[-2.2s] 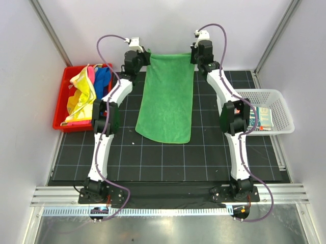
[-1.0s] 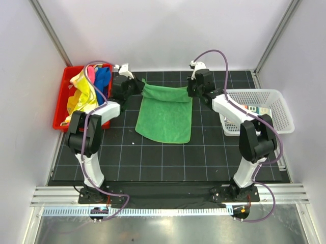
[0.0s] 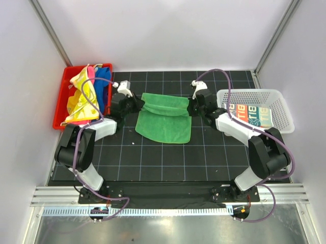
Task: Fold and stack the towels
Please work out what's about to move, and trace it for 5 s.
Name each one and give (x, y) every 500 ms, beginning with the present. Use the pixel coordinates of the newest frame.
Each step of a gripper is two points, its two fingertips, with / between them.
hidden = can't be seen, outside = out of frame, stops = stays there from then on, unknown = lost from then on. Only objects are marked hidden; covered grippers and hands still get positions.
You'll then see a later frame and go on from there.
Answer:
robot's left gripper: (144, 101)/(144, 101) (143, 100)/(143, 100) (143, 109)/(143, 109) (143, 114)/(143, 114) (140, 119)/(143, 118) (131, 117)/(135, 116) (142, 109)/(145, 108) (148, 121)/(150, 121) (145, 127)/(147, 127) (142, 129)/(145, 129) (132, 126)/(142, 125)
robot's right gripper: (188, 109)/(189, 109) (190, 108)/(190, 108) (189, 118)/(189, 118) (186, 126)/(186, 126) (183, 131)/(186, 131) (184, 130)/(188, 130) (181, 117)/(186, 117) (182, 129)/(187, 129) (184, 136)/(188, 136) (186, 142)/(190, 142) (184, 142)/(190, 142)

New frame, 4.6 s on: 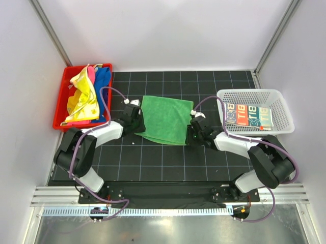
green towel: (165, 120) (165, 120) (165, 120) (164, 120) (165, 119) (166, 120) (167, 120) (166, 123) (166, 127) (165, 130) (165, 130)
robot's left gripper: (142, 129)/(145, 128) (131, 127)/(142, 125) (135, 128)/(143, 126) (140, 130)/(143, 130) (142, 129)/(146, 127) (140, 131)/(145, 129) (138, 130)/(143, 129) (153, 124)/(156, 123) (150, 139)/(150, 138) (146, 140)/(148, 139) (146, 107)/(150, 105)
robot's right gripper: (186, 142)/(190, 142) (184, 142)/(190, 142) (185, 142)/(188, 142) (185, 135)/(186, 135) (187, 131)/(188, 131) (191, 133)/(192, 134) (193, 138)/(198, 138) (184, 131)/(188, 131) (185, 142)/(189, 142) (189, 143)/(193, 144) (176, 110)/(180, 111)

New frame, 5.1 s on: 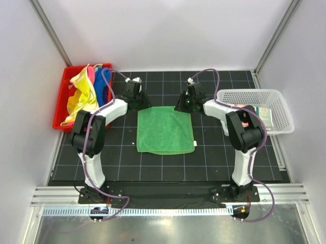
robot's left gripper: (148, 107)/(151, 106) (142, 108)/(146, 107) (138, 107)/(144, 105) (136, 106)/(143, 104) (136, 108)/(144, 107) (137, 108)/(144, 107) (136, 108)/(145, 107) (137, 111)/(145, 109) (139, 109)/(145, 108) (143, 108)/(143, 108) (141, 106)/(141, 106)
robot's right gripper: (175, 110)/(178, 110) (179, 108)/(182, 109) (182, 108)/(184, 109) (187, 108)/(191, 109) (184, 108)/(190, 109) (184, 108)/(190, 109) (185, 109)/(192, 109) (185, 109)/(192, 109) (184, 108)/(187, 108) (185, 108)/(186, 108) (188, 101)/(189, 101)

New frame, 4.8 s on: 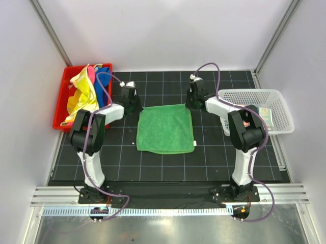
green towel: (165, 130) (169, 127) (172, 125) (173, 127) (169, 128) (166, 122) (166, 117) (166, 118) (166, 123) (166, 127) (166, 128)
robot's left gripper: (142, 108)/(142, 108) (140, 104)/(140, 104) (142, 104)/(142, 104) (138, 113)/(138, 113) (136, 112)/(136, 112) (141, 96)/(141, 96) (143, 92)/(143, 92) (142, 98)/(142, 98) (140, 110)/(140, 110) (141, 118)/(141, 118) (140, 123)/(142, 122)
robot's right gripper: (186, 106)/(187, 106) (189, 98)/(190, 98) (193, 98)/(194, 98) (197, 106)/(198, 106) (191, 107)/(192, 107) (188, 99)/(189, 99) (188, 94)/(189, 94) (189, 99)/(190, 99) (189, 111)/(190, 111) (190, 120)/(191, 120) (189, 126)/(192, 126)

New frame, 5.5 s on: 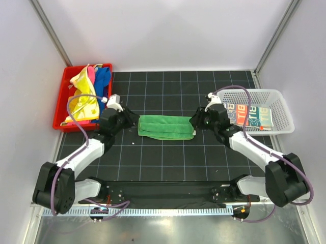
green towel: (166, 128) (166, 128) (166, 128) (166, 128) (166, 128) (166, 128) (166, 124) (166, 117) (165, 116) (165, 119) (165, 121)
robot's left gripper: (136, 116)/(139, 116) (142, 120)/(148, 118) (137, 126)/(145, 124) (137, 127)/(144, 125) (138, 129)/(144, 128) (140, 128)/(142, 128) (143, 113)/(143, 113) (142, 94)/(142, 94) (142, 94)/(142, 94) (141, 105)/(141, 105) (141, 103)/(141, 103)
robot's right gripper: (190, 120)/(196, 121) (189, 119)/(196, 119) (187, 121)/(195, 122) (187, 124)/(194, 125) (188, 127)/(194, 127) (191, 128)/(193, 128) (191, 117)/(191, 117) (192, 99)/(192, 99) (190, 97)/(191, 97) (192, 106)/(193, 106) (191, 109)/(192, 109)

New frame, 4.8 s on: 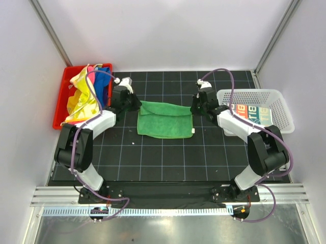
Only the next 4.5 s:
robot's left gripper: (141, 103)/(141, 103) (141, 106)/(142, 106) (140, 111)/(140, 111) (139, 122)/(139, 122) (139, 127)/(139, 127) (135, 127)/(138, 126) (146, 122)/(146, 122) (144, 130)/(144, 130) stops
robot's right gripper: (191, 110)/(192, 110) (192, 112)/(193, 112) (192, 120)/(193, 120) (192, 124)/(193, 124) (193, 129)/(193, 129) (191, 129)/(198, 130) (185, 127)/(190, 128) (188, 133)/(194, 134) (185, 124)/(196, 125) (183, 126)/(190, 126)

